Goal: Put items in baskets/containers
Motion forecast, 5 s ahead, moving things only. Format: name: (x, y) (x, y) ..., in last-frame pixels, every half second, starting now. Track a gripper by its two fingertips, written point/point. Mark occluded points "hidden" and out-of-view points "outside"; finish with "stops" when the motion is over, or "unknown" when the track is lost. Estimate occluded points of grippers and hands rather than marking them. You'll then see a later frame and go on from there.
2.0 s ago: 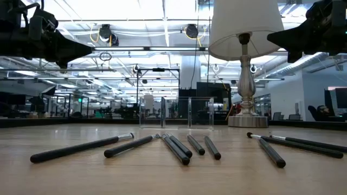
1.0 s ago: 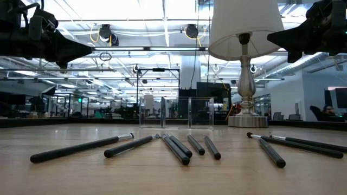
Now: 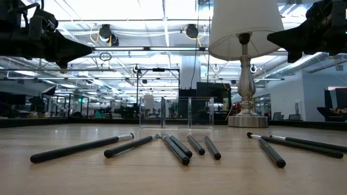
robot's left gripper: (92, 52)/(91, 51) (92, 52)/(91, 51) (92, 52)/(91, 51) (92, 52)/(91, 51) (92, 52)/(91, 51) (92, 52)/(91, 51) (92, 52)/(91, 51) (92, 52)/(91, 51) (92, 52)/(91, 51) (92, 51)/(91, 49) (91, 43)/(90, 41)
robot's right gripper: (269, 38)/(269, 38) (269, 38)/(269, 38) (269, 38)/(269, 38) (269, 38)/(269, 38) (269, 38)/(269, 38) (269, 38)/(269, 38) (269, 38)/(269, 38) (269, 38)/(269, 38) (269, 38)/(269, 38) (269, 30)/(269, 30) (269, 26)/(269, 26)

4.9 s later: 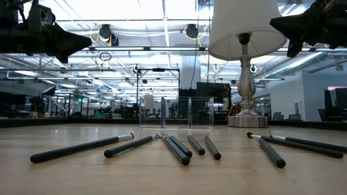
thin black makeup brush: (310, 144) (310, 144) (310, 144) (310, 144) (310, 144) (310, 144) (310, 144) (310, 144) (313, 144) (313, 142) (294, 112)
robot's left gripper: (92, 44)/(91, 42) (91, 45)/(90, 43) (92, 54)/(92, 52) (92, 51)/(93, 50) (92, 50)/(92, 49) stops
robot's right gripper: (271, 23)/(271, 23) (265, 21)/(265, 21) (247, 14)/(247, 14) (278, 37)/(278, 37) (271, 74)/(273, 76) (271, 89)/(281, 94) (292, 109)/(304, 112) (279, 117)/(293, 119) (291, 138)/(301, 135) (293, 136)/(294, 136) (272, 102)/(272, 102)

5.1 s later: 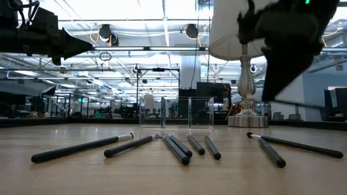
thin black makeup brush: (289, 103) (223, 1) (195, 28) (189, 25) (187, 33) (181, 33) (173, 33) stops
robot's left gripper: (92, 49)/(92, 47) (93, 43)/(92, 41) (90, 24)/(88, 21) (128, 8)/(126, 5) (163, 30)/(161, 26) (166, 26)/(164, 23) (167, 23)/(162, 13) (173, 26)/(169, 15) (177, 27)/(174, 17) (176, 24)/(175, 23) (176, 30)/(176, 29)
robot's right gripper: (262, 84)/(262, 84) outside (185, 1)/(185, 1) outside (179, 9)/(179, 9) (173, 5)/(173, 5) (169, 6)/(169, 6) (169, 4)/(169, 4) (169, 6)/(169, 6) stops

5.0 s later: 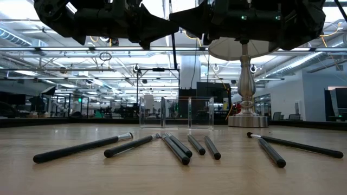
thin black makeup brush: (173, 34) (157, 41) (147, 58) (150, 78) (151, 86) (151, 85) (153, 85) (159, 93) (161, 100) (162, 105) (162, 105)
robot's left gripper: (176, 30)/(176, 29) (151, 31)/(151, 31) (151, 58)/(151, 58) (154, 77)/(155, 77) (154, 80)/(155, 80) (155, 78)/(155, 78) (156, 80)/(156, 79) (163, 88)/(163, 87) (161, 89)/(165, 87) (144, 67)/(148, 65) (114, 43)/(116, 43)

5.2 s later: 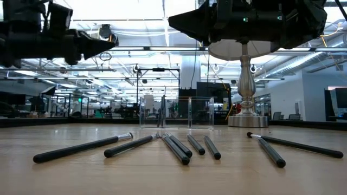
robot's left gripper: (115, 43)/(115, 44) (116, 36)/(116, 36) stops
robot's right gripper: (167, 12)/(168, 15) (168, 10)/(168, 14) (168, 13)/(168, 17) (181, 16)/(182, 16) (229, 83)/(229, 83) (281, 105)/(281, 105) (295, 126)/(295, 126) (310, 133)/(310, 133) (318, 136)/(318, 136) (320, 135)/(320, 135) (309, 130)/(309, 130)

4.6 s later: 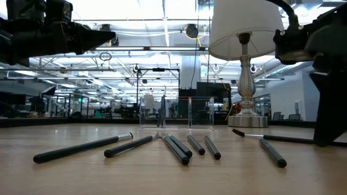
black spoolie brush: (294, 140) (293, 139) (292, 139) (292, 139) (292, 139) (299, 139) (289, 128) (249, 80) (200, 31) (198, 58) (196, 75)
robot's right gripper: (319, 134)/(319, 134) (306, 129)/(306, 129) (242, 73)/(242, 73) (250, 99)/(254, 99) (257, 121)/(270, 119) (266, 140)/(275, 138) (265, 136)/(265, 136) (217, 44)/(218, 44) (179, 6)/(180, 6) (194, 41)/(194, 41) (194, 61)/(194, 61)

